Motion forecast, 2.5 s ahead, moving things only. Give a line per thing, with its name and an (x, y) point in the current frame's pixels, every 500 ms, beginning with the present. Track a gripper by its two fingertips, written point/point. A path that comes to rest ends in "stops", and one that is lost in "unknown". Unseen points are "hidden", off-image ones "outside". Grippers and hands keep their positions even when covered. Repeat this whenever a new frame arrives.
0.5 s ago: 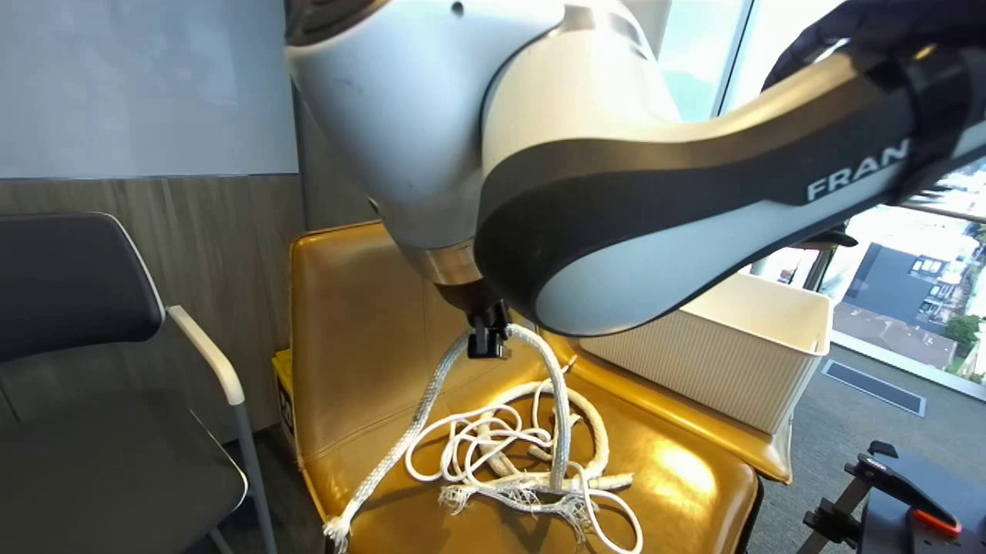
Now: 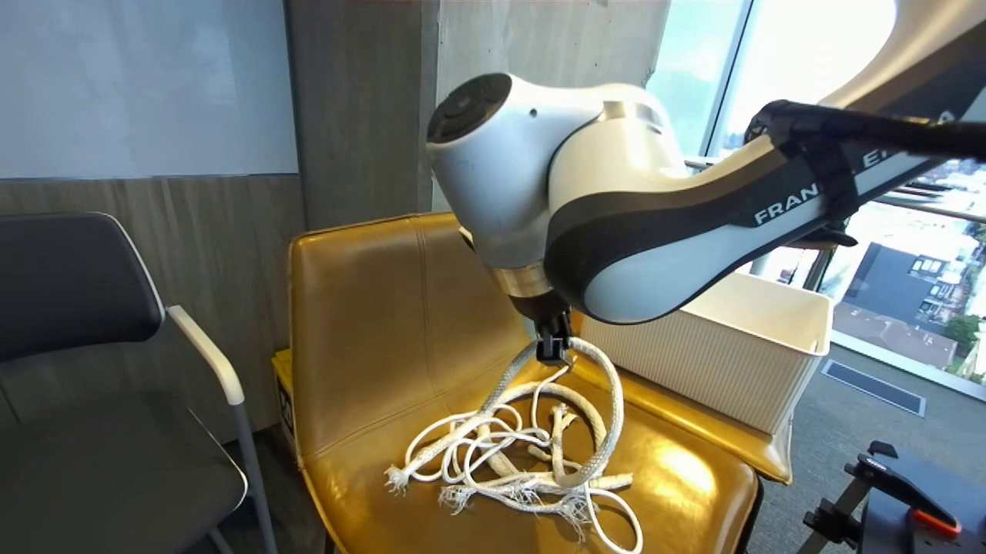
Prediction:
thick white braided rope: (524, 420) (539, 443) stops
gripper: (548, 339)/(548, 348) (549, 348)/(548, 385) (561, 360)/(559, 410) (575, 319)/(575, 350) (570, 296)/(572, 325) unknown

